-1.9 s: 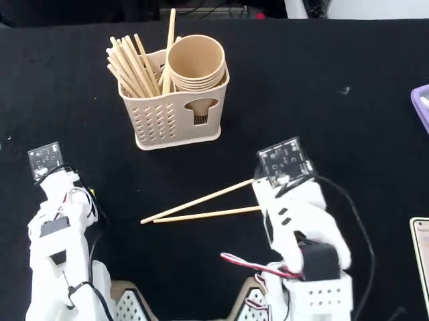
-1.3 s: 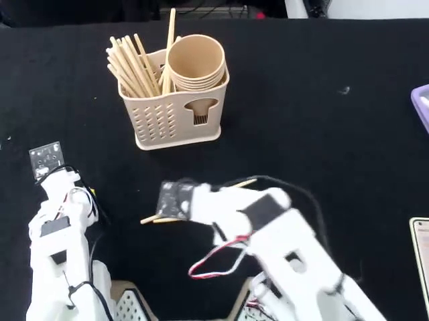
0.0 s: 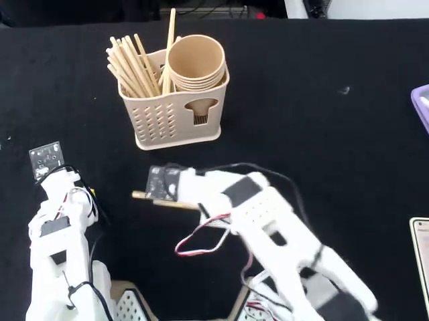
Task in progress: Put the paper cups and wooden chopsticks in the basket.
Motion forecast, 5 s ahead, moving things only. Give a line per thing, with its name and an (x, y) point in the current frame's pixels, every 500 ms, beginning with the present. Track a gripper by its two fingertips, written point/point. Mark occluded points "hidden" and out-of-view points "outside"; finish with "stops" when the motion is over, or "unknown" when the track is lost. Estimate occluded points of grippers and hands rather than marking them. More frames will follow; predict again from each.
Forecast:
wooden chopstick: (197, 201) (179, 103) (158, 42) (145, 41) (152, 54) (158, 70) stops
wooden chopstick: (216, 210) (190, 104) (164, 39) (148, 42) (160, 67) (174, 96) stops
left gripper: (73, 190)/(78, 189) (73, 190)/(78, 189) (73, 190)/(78, 189) (73, 190)/(78, 189) (73, 190)/(78, 189) (71, 187)/(77, 186) (67, 195)/(73, 194) (72, 200)/(77, 199) (104, 202)/(110, 203) (118, 203)/(123, 204) (115, 202)/(120, 203)
right gripper: (184, 207)/(185, 198) (171, 112)/(182, 105) (152, 43)/(167, 38) (137, 25)/(159, 18) (169, 36)/(193, 29) (232, 99)/(242, 95) (253, 160)/(262, 156) (255, 190)/(263, 188) (274, 200)/(281, 199) (285, 198)/(292, 198) (285, 198)/(292, 198)

